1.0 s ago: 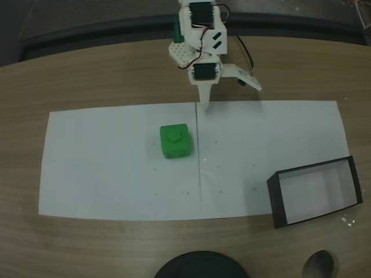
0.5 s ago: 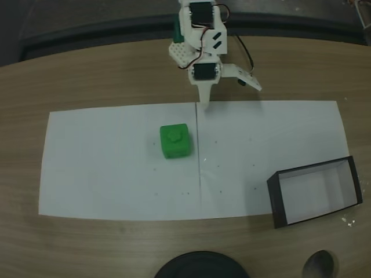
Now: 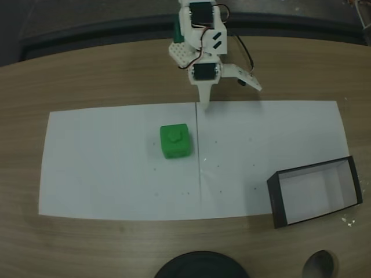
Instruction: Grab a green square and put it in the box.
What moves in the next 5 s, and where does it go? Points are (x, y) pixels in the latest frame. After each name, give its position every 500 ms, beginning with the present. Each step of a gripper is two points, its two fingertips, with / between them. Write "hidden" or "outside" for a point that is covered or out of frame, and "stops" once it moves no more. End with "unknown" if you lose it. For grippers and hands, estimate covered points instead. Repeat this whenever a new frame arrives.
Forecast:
green cube block: (176, 141) (176, 141) (176, 141) (176, 141) (178, 145) (185, 154) (332, 129) (337, 168) (314, 191) (322, 196) (322, 196)
white robot gripper: (205, 108)/(205, 106) (182, 118)/(181, 115) (170, 109)/(167, 104) (180, 132)/(179, 139) (184, 140)/(183, 162) (187, 143)/(191, 167) (318, 114)/(350, 131) (327, 154)/(352, 169) (320, 169)/(347, 185) (315, 156)/(324, 163) outside

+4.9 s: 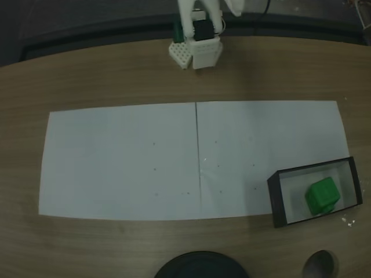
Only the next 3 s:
white robot gripper: outside (189, 45)/(189, 39) (189, 90)/(189, 86) (192, 115)/(192, 113) (197, 110)/(197, 108) (204, 108)/(204, 106) (206, 108)/(206, 106)

